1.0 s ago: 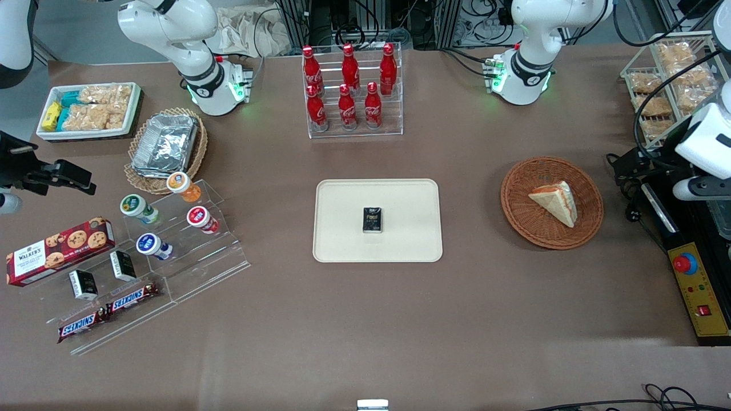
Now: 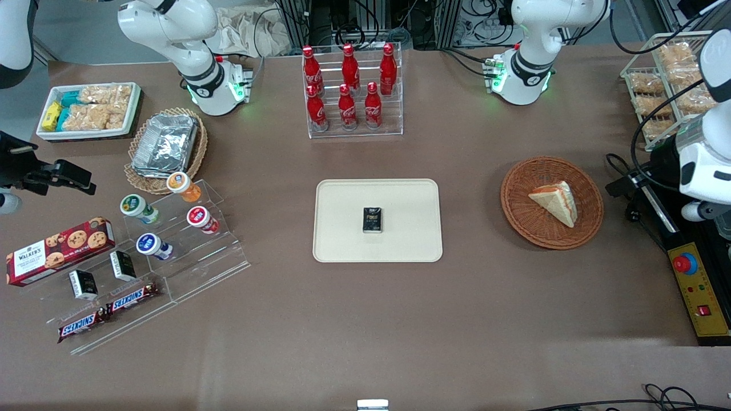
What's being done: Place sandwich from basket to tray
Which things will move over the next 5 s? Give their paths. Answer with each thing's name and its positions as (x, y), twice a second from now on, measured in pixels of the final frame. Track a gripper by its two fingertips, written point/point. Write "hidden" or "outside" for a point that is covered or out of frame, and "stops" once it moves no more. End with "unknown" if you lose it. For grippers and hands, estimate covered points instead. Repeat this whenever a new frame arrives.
triangular sandwich: (556, 202) (556, 202) (556, 202) (556, 202) (556, 202) (556, 202) (557, 202) (580, 195) (608, 191) (550, 185) (492, 179)
gripper: (611, 192)/(647, 172) (591, 194)/(619, 170) (569, 196)/(590, 171) (560, 201)/(577, 178) (555, 202)/(571, 180) (552, 202)/(563, 187) (554, 199)/(560, 191) (578, 189)/(583, 184) (608, 182)/(615, 178) (579, 162)/(588, 159) (492, 164)/(501, 162)

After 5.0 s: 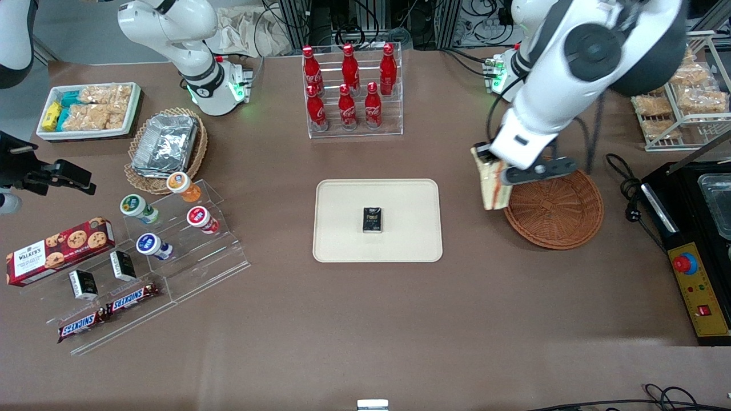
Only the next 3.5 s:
triangular sandwich: (492, 179) (455, 200) (433, 217) (425, 221) stops
gripper: (492, 164)/(501, 162) (444, 187)/(452, 187) (432, 205)/(439, 205) (419, 209)/(426, 209) (415, 211)/(434, 211) (410, 215)/(441, 214) (426, 218)/(461, 211) (504, 212)/(540, 193)

